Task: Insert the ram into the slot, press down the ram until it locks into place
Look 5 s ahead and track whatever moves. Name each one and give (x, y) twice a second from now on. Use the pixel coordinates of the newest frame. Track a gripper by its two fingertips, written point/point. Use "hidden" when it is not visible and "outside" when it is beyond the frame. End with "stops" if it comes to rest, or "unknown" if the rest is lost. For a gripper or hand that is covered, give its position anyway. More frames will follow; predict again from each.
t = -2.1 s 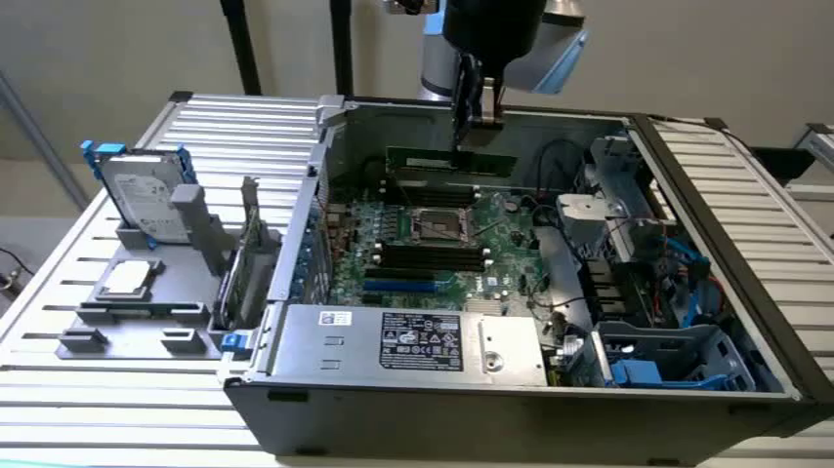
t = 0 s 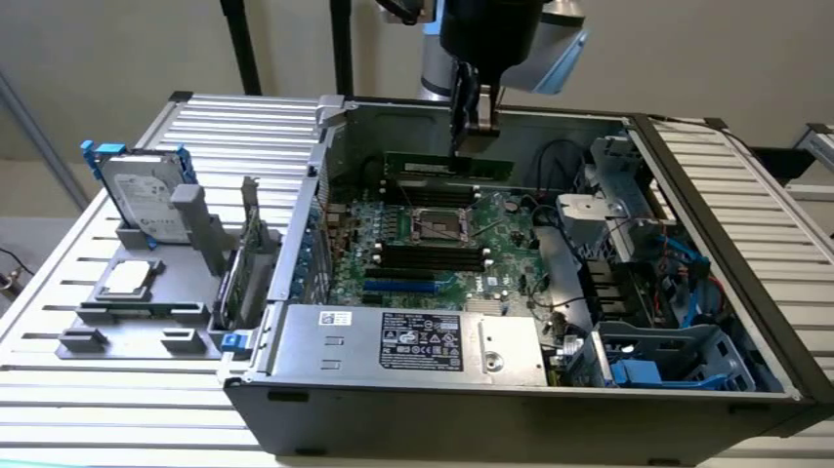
green RAM stick: (448, 166) (444, 172) (440, 177) (436, 182) (435, 188) (435, 193) (434, 199) (434, 204) (435, 210) (437, 216) (438, 222)
black robot gripper: (459, 165)/(461, 160) (454, 171)/(456, 166) (450, 176)/(452, 171) (445, 182)/(447, 177) (444, 188)/(445, 182) (444, 193)/(445, 188) (443, 199)/(445, 193) (443, 204)/(444, 199) (444, 210)/(446, 205) (446, 216)/(447, 211) (447, 222)/(448, 217)

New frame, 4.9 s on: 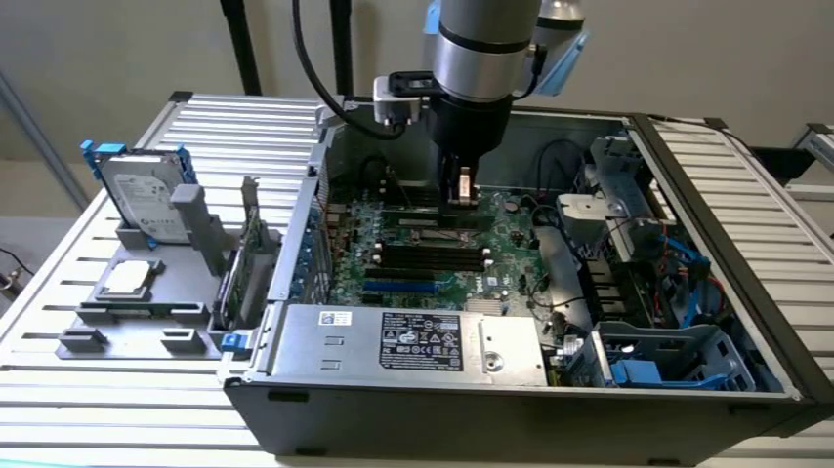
green RAM stick: (438, 221) (438, 228) (439, 235) (438, 241) (436, 245) stops
black robot gripper: (447, 221)/(448, 216) (448, 228)/(449, 223) (448, 235)/(449, 230) (447, 241)/(448, 235) (445, 245)/(447, 240) stops

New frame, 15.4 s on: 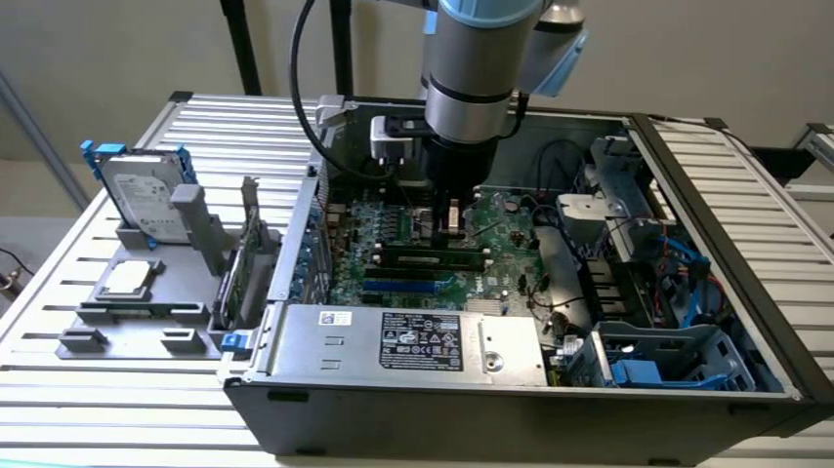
black robot gripper: (439, 246)/(439, 238) (439, 245)/(439, 239) (439, 245)/(439, 240) (438, 247)/(438, 243) (438, 249)/(438, 245) (438, 252)/(438, 248) (437, 253)/(437, 249) (438, 246)/(438, 242) (441, 233)/(441, 229) (442, 227)/(442, 223) (443, 224)/(443, 220)

